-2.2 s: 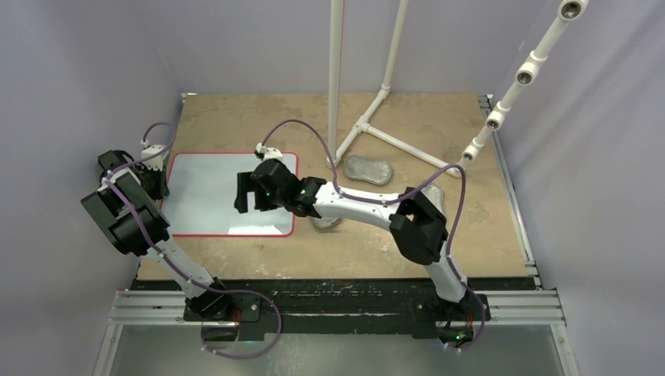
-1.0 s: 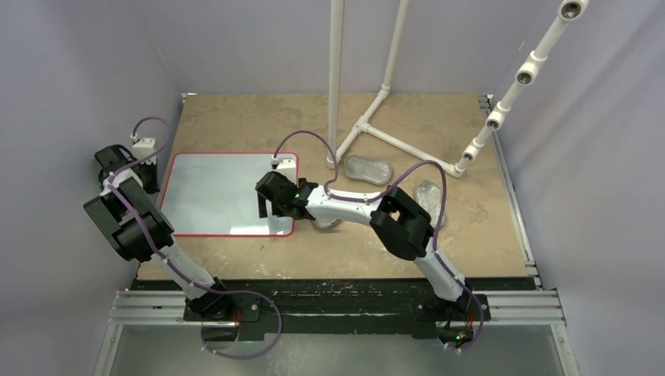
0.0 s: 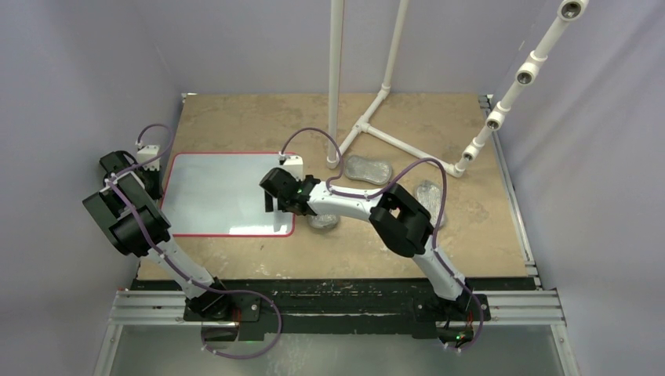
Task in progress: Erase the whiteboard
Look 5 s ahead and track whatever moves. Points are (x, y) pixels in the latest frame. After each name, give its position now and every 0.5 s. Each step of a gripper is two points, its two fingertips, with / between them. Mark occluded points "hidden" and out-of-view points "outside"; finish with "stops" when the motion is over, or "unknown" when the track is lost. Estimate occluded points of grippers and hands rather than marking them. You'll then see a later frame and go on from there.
red-framed whiteboard: (230, 194) (236, 195) (242, 195) (246, 196) (246, 197) (245, 198) (246, 198) (247, 198) (246, 200) (243, 204) (254, 207)
grey sponge: (324, 209) (324, 209) (324, 209) (325, 209) (328, 209) (331, 209) (334, 209) (334, 209) (334, 209) (334, 209) (340, 208)
robot's left gripper: (158, 192)/(163, 192) (159, 191)/(163, 192) (174, 192)/(177, 193) (177, 192)/(179, 192) (176, 193)/(179, 193) (176, 193)/(178, 193) (182, 197)/(183, 197) stops
robot's right gripper: (273, 202)/(301, 201) (266, 202)/(294, 200) (253, 196)/(281, 196) (273, 200)/(302, 198) (291, 205)/(319, 203) (280, 204)/(307, 203) (259, 193)/(287, 195) (291, 202)/(318, 201) (282, 201)/(310, 200) (276, 208)/(303, 210) (268, 197)/(297, 199)

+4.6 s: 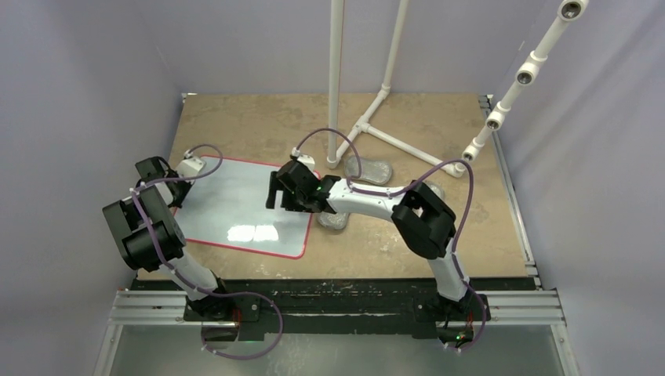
red-framed whiteboard: (242, 205) (258, 208) (274, 212) (275, 212) (275, 213) (259, 215) (238, 215) stops
grey sponge: (334, 209) (343, 208) (352, 208) (354, 208) (356, 210) (352, 225) (354, 229) (349, 227) (334, 221) (309, 213) (307, 210)
robot's left gripper: (182, 198)/(184, 199) (180, 201)/(183, 203) (204, 233)/(207, 238) (216, 250)/(219, 258) (210, 242)/(213, 251) (187, 206)/(193, 214) (182, 191)/(189, 197) (184, 193)/(191, 198) (179, 211)/(187, 215) (179, 212)/(187, 217) (150, 197)/(170, 203)
robot's right gripper: (268, 204)/(295, 207) (274, 197)/(303, 194) (269, 175)/(294, 164) (279, 173)/(303, 163) (281, 178)/(305, 170) (279, 199)/(304, 191) (264, 234)/(288, 224) (330, 224)/(344, 222) (323, 217)/(325, 217) (292, 202)/(312, 204) (277, 199)/(305, 196)

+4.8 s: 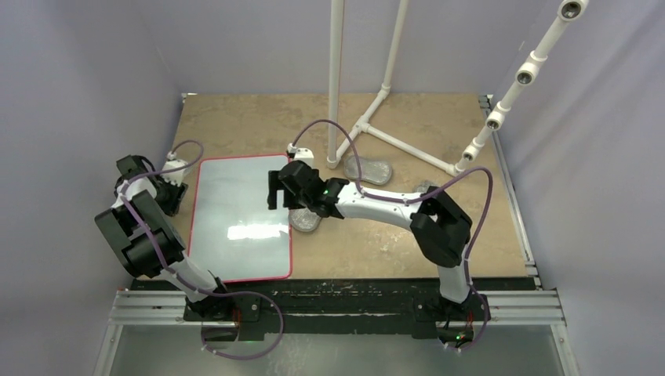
robot's left gripper: (163, 206)/(176, 211) (164, 209)/(180, 215) (174, 204)/(188, 210) (180, 199)/(190, 204) (189, 201)/(190, 202) (189, 200)/(191, 201) (202, 200)/(203, 201) (183, 211)/(186, 213) (189, 219)/(193, 221) (191, 210)/(194, 212) (202, 212)/(204, 214)
robot's right gripper: (270, 199)/(299, 196) (269, 202)/(295, 198) (264, 206)/(290, 202) (261, 208)/(286, 206) (256, 209)/(281, 210) (256, 204)/(281, 207) (243, 188)/(268, 192) (268, 225)/(295, 223) (267, 238)/(294, 235) (257, 225)/(283, 227) (237, 197)/(262, 202)

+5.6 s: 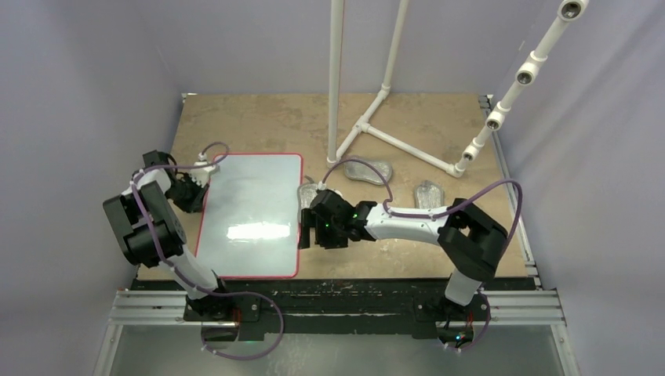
robot's left gripper: (200, 207)/(203, 209) (223, 161)/(227, 163) (230, 147)/(234, 148) (232, 148)/(234, 149) (229, 156)/(231, 157) (227, 160)/(229, 161) (227, 161)/(228, 161) (225, 161)/(226, 162) (225, 161)/(226, 162) (220, 164)/(221, 164) (214, 169)/(215, 169)
robot's right gripper: (299, 246)/(324, 246) (293, 246)/(317, 244) (287, 246)/(310, 242) (292, 263)/(313, 259) (290, 293)/(309, 289) (285, 285)/(302, 284) (285, 273)/(300, 279) (278, 273)/(295, 282) (291, 267)/(294, 270) (280, 256)/(293, 263) (290, 282)/(309, 288)

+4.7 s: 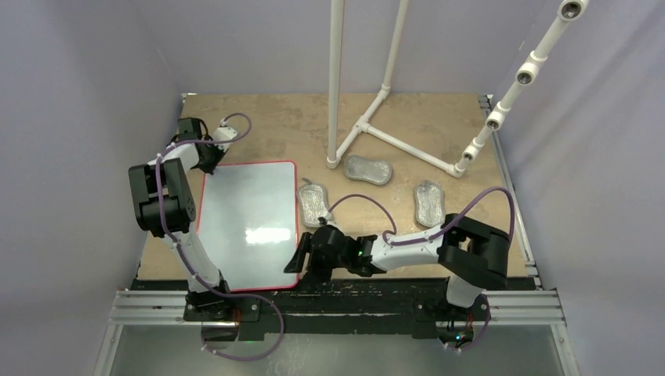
red-framed whiteboard: (247, 225) (247, 225) (246, 225) (243, 222) (241, 217) (237, 188) (236, 156) (246, 172) (235, 197) (230, 220) (252, 210)
grey sponge: (315, 206) (315, 206) (315, 206) (315, 206) (315, 206) (315, 206) (315, 206) (315, 206) (315, 206) (315, 206) (322, 191)
robot's left gripper: (215, 168)/(216, 168) (214, 169)/(214, 169) (212, 168)/(213, 169) (209, 168)/(210, 169) (208, 168)/(209, 169) (208, 166)/(211, 168) (168, 119)/(192, 127) (158, 124)/(184, 129) (142, 121)/(171, 126) stops
robot's right gripper: (286, 270)/(303, 276) (285, 283)/(303, 289) (283, 283)/(288, 286) (277, 276)/(278, 277) (277, 261)/(279, 262) (259, 224)/(259, 224) (268, 186)/(269, 186) (272, 180)/(272, 180) (273, 229)/(273, 228) (252, 255)/(253, 254) (277, 256)/(278, 254)

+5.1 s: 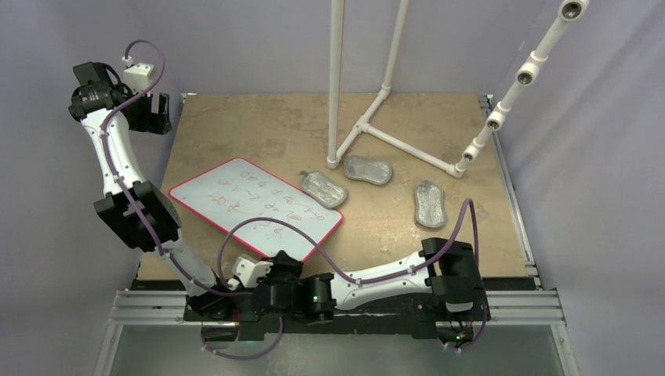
red-framed whiteboard: (256, 209) (266, 215) (272, 219) stops
grey sponge: (323, 189) (326, 183) (327, 180) (327, 180) (326, 180) (325, 179) (319, 176) (235, 165) (234, 172) (231, 165) (231, 157)
robot's left gripper: (141, 122)/(171, 126) (147, 129)/(176, 132) (154, 138)/(183, 141) (151, 160)/(182, 162) (158, 177)/(187, 176) (158, 172)/(181, 171) (178, 173)/(203, 174) (217, 165)/(236, 175) (229, 171)/(243, 188) (222, 164)/(242, 183) (226, 160)/(227, 160)
robot's right gripper: (278, 257)/(280, 254) (293, 271)/(295, 266) (275, 285)/(292, 260) (277, 175)/(307, 170) (293, 166)/(315, 163) (301, 166)/(307, 165) (296, 166)/(296, 166) (244, 148)/(244, 148) (228, 147)/(228, 147) (225, 153)/(225, 153) (234, 157)/(234, 157)

